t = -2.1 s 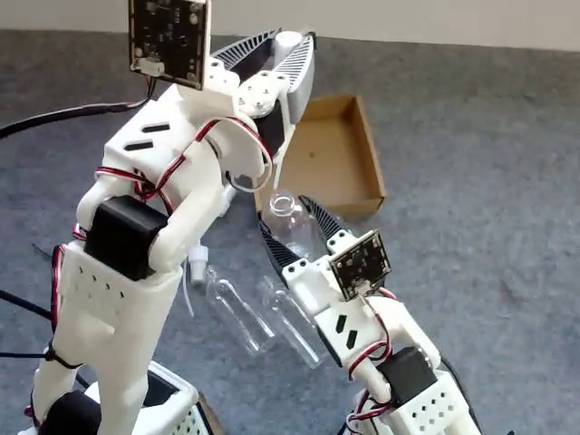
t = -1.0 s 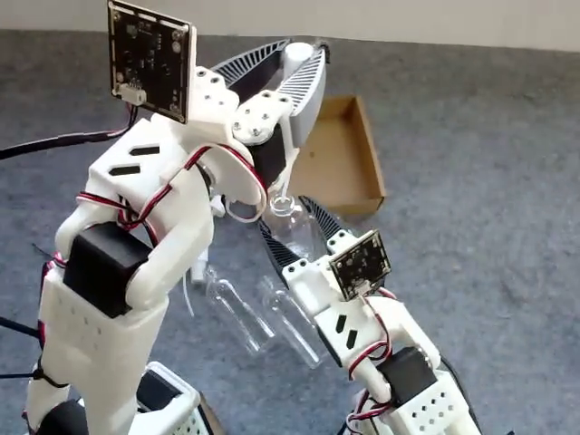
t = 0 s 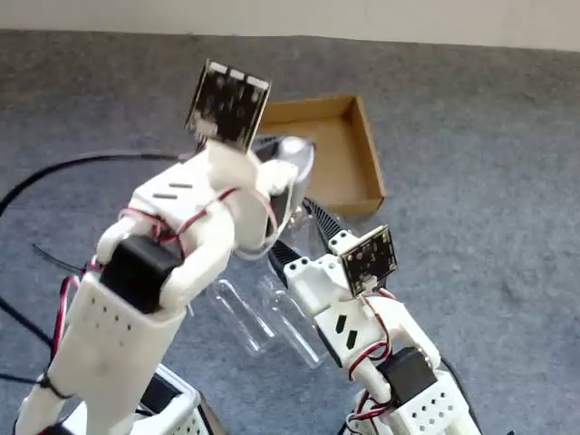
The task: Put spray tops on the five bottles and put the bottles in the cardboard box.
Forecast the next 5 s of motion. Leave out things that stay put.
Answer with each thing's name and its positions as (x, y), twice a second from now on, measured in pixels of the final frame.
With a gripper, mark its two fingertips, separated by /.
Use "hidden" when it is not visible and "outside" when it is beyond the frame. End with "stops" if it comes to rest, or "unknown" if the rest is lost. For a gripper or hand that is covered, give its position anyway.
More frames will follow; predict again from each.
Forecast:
clear plastic bottle: (295, 233) (295, 233) (295, 233) (295, 236) (300, 232) (308, 192) (259, 130) (258, 147) (263, 154) (271, 125) (274, 103)
white spray top: (293, 166) (283, 185) (284, 191) (284, 194) (291, 189) (303, 145) (245, 82) (247, 101) (259, 113) (269, 89) (272, 70)
left gripper: (282, 138)/(312, 144) (272, 138)/(309, 153) (252, 124)/(284, 132) (271, 161)/(302, 165) (247, 158)/(277, 162) (161, 169)/(193, 171) (183, 196)/(226, 206) (182, 189)/(241, 199) (177, 192)/(248, 203) (140, 197)/(215, 198) (118, 196)/(192, 191)
right gripper: (261, 220)/(304, 198) (260, 219)/(301, 198) (259, 217)/(301, 198) (261, 223)/(301, 202) (267, 217)/(308, 197) (279, 173)/(326, 156) (226, 116)/(269, 102) (226, 132)/(271, 118) (234, 136)/(278, 123) (247, 109)/(288, 99) (252, 90)/(291, 81)

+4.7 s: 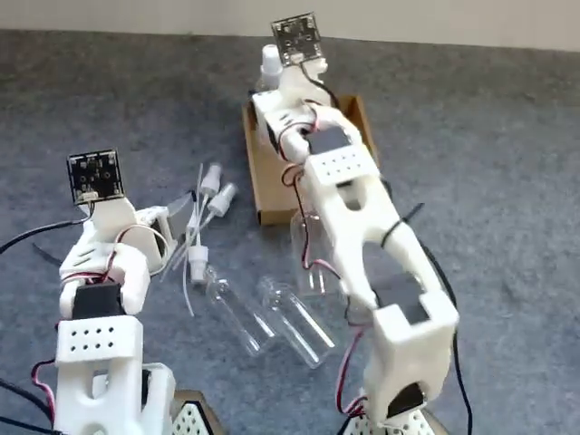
clear plastic bottle: (274, 105) (274, 102) (273, 105) (270, 107) (265, 110) (270, 103) (268, 107) (273, 128) (274, 127) (272, 120) (271, 122)
white spray top: (272, 71) (273, 69) (270, 73) (267, 74) (258, 77) (269, 69) (266, 72) (271, 93) (271, 91) (269, 82) (269, 86)
right gripper: (253, 92)/(291, 83) (252, 88)/(291, 80) (253, 92)/(291, 82) (249, 93)/(287, 83) (244, 100)/(282, 88) (251, 91)/(289, 83) (250, 92)/(287, 85) (255, 113)/(292, 104) (256, 111)/(292, 102) (253, 101)/(290, 93) (251, 102)/(289, 93)

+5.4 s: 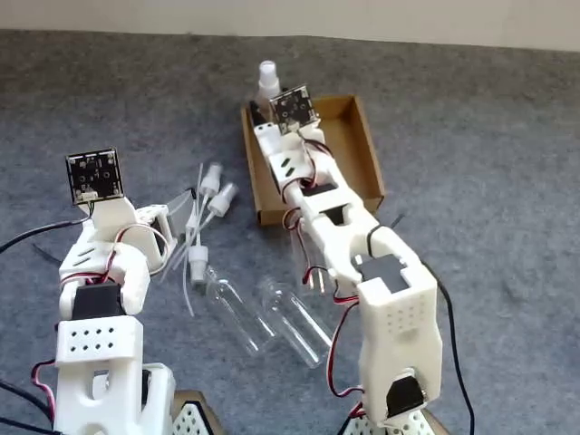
clear plastic bottle: (348, 260) (348, 260) (348, 260) (348, 260) (348, 260) (349, 261) (366, 263) (449, 266) (488, 254) (486, 236) (484, 226)
right gripper: (251, 102)/(289, 93) (254, 104)/(299, 90) (252, 97)/(300, 79) (257, 98)/(308, 80) (300, 160)/(345, 147) (329, 227)/(369, 218) (349, 270)/(388, 262) (437, 284)/(469, 276) (474, 275)/(507, 274) (467, 258)/(501, 256) (465, 243)/(499, 243)

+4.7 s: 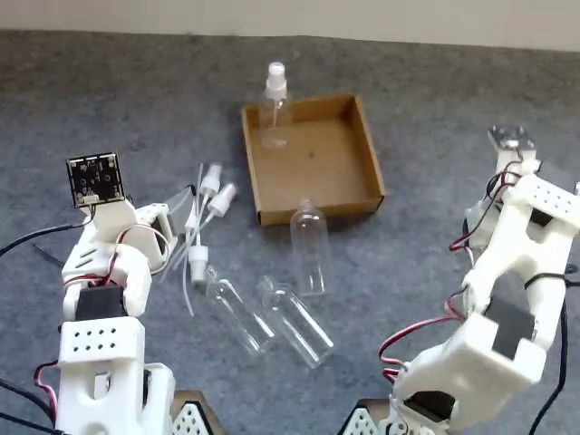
clear plastic bottle: (486, 223) (483, 227) (491, 221) (501, 197) (488, 222) (474, 247) (463, 267) hidden hidden hidden hidden
white spray top: (188, 233) (188, 233) (188, 233) (188, 234) (185, 238) (183, 242) (179, 245) (174, 246) (169, 248) (193, 215) (236, 160)
white spray top: (216, 209) (216, 209) (216, 209) (216, 209) (216, 210) (217, 211) (218, 211) (219, 212) (220, 213) (222, 215) (225, 219)
left gripper: (121, 196)/(192, 188) (121, 196)/(192, 188) (121, 196)/(192, 188) (124, 197)/(193, 190) (134, 202)/(195, 196) (144, 206)/(197, 203) (153, 212)/(197, 210) (155, 220)/(191, 221) (157, 228)/(185, 231) (183, 196)/(211, 202) (226, 138)/(259, 146)
right gripper: (466, 237)/(500, 237) (464, 247)/(498, 247) (469, 239)/(504, 240) (481, 206)/(515, 207) (468, 218)/(504, 219) (455, 231)/(492, 230) (440, 241)/(480, 238) (422, 238)/(462, 232) (403, 236)/(445, 225) (370, 233)/(411, 218) (327, 229)/(367, 211)

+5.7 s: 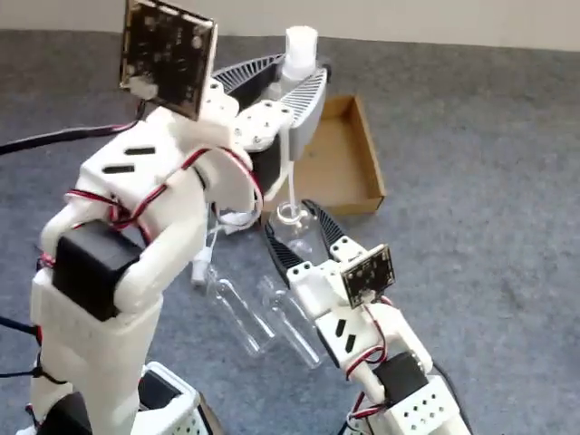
clear plastic bottle: (298, 240) (298, 242) (297, 243) (297, 243) (297, 243) (297, 243) (297, 243) (297, 244) (302, 218) (309, 186) (315, 154)
white spray top: (296, 83) (305, 95) (309, 98) (307, 118) (303, 150) (299, 183) (290, 204) (288, 210) (295, 180) (303, 142) (312, 104)
left gripper: (285, 56)/(325, 69) (294, 72)/(333, 83) (301, 75)/(336, 88) (298, 96)/(333, 110) (291, 133)/(327, 146) (285, 170)/(322, 181) (252, 155)/(301, 173) (248, 157)/(296, 173) (228, 168)/(275, 182) (201, 182)/(249, 193) (174, 195)/(223, 203)
right gripper: (266, 225)/(304, 200) (266, 227)/(304, 204) (266, 229)/(304, 206) (266, 229)/(304, 206) (266, 229)/(304, 206) (266, 229)/(304, 206) (266, 229)/(304, 206) (266, 231)/(304, 208) (271, 203)/(312, 184) (276, 168)/(322, 153) (281, 133)/(333, 122)

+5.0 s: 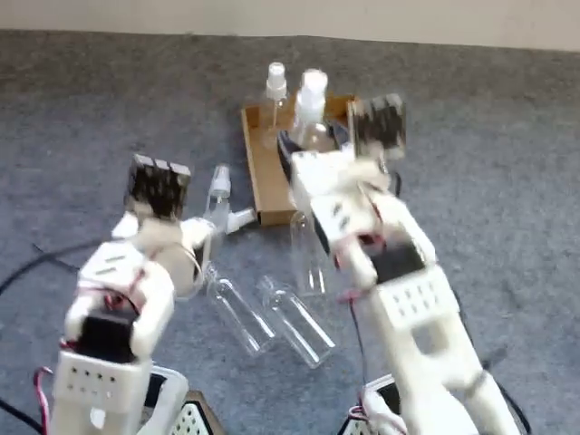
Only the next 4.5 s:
clear plastic bottle: (315, 154) (254, 175) (285, 168) (317, 142) (329, 122) (332, 117) stops
white spray top: (312, 104) (246, 130) (278, 122) (313, 98) (328, 84) (333, 81) stops
left gripper: (174, 195)/(223, 203) (201, 217)/(261, 227) (198, 210)/(259, 220) (181, 202)/(240, 210) (161, 200)/(216, 204) (154, 199)/(208, 202) stops
right gripper: (281, 133)/(333, 122) (226, 168)/(273, 152) (258, 162)/(304, 147) (292, 132)/(336, 121) (306, 103)/(347, 97) (310, 94)/(350, 90) (308, 93)/(348, 88) (307, 92)/(347, 88) (307, 90)/(355, 84) (308, 79)/(358, 74)

